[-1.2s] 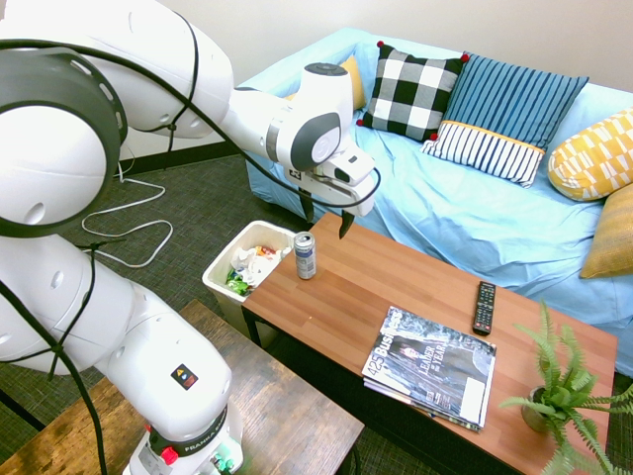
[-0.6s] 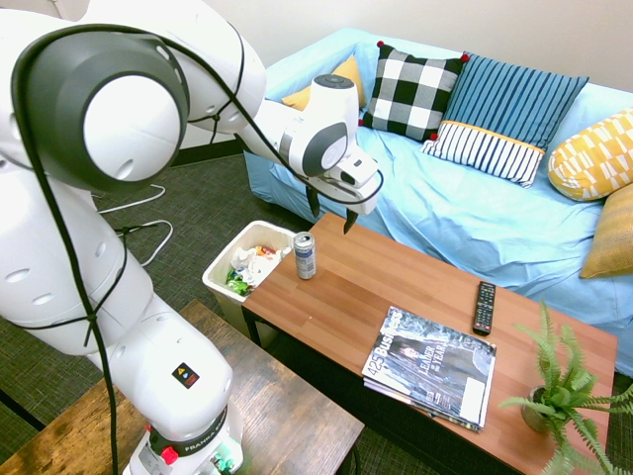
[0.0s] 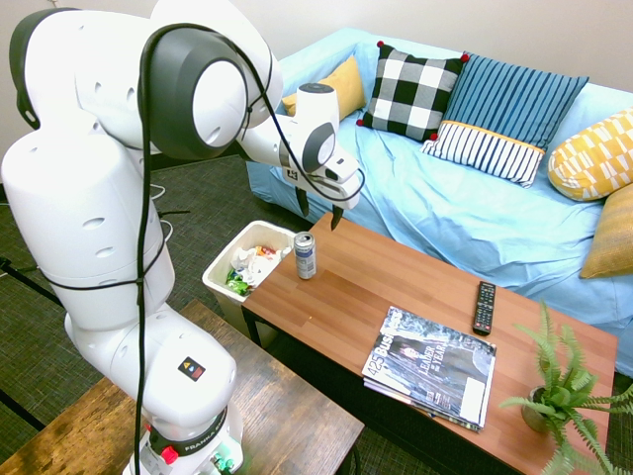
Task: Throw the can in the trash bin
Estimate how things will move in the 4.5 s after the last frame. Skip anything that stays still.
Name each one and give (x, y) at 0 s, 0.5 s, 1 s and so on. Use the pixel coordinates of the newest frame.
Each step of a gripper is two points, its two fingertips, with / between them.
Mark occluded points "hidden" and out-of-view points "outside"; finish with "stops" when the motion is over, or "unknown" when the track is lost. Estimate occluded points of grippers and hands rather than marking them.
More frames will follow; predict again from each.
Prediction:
silver and blue drink can: (306, 255) (306, 255) (306, 255) (306, 255) (306, 255) (289, 238) (273, 222) (257, 206) (246, 202) (239, 200)
gripper: (332, 226)/(307, 213) (321, 231)/(297, 220) (318, 240)/(295, 229) (315, 248)/(293, 238) (315, 252)/(292, 242) (315, 250)/(293, 240) (306, 230)/(293, 224) (255, 193)/(241, 191) (243, 189)/(229, 187) (243, 189)/(229, 188)

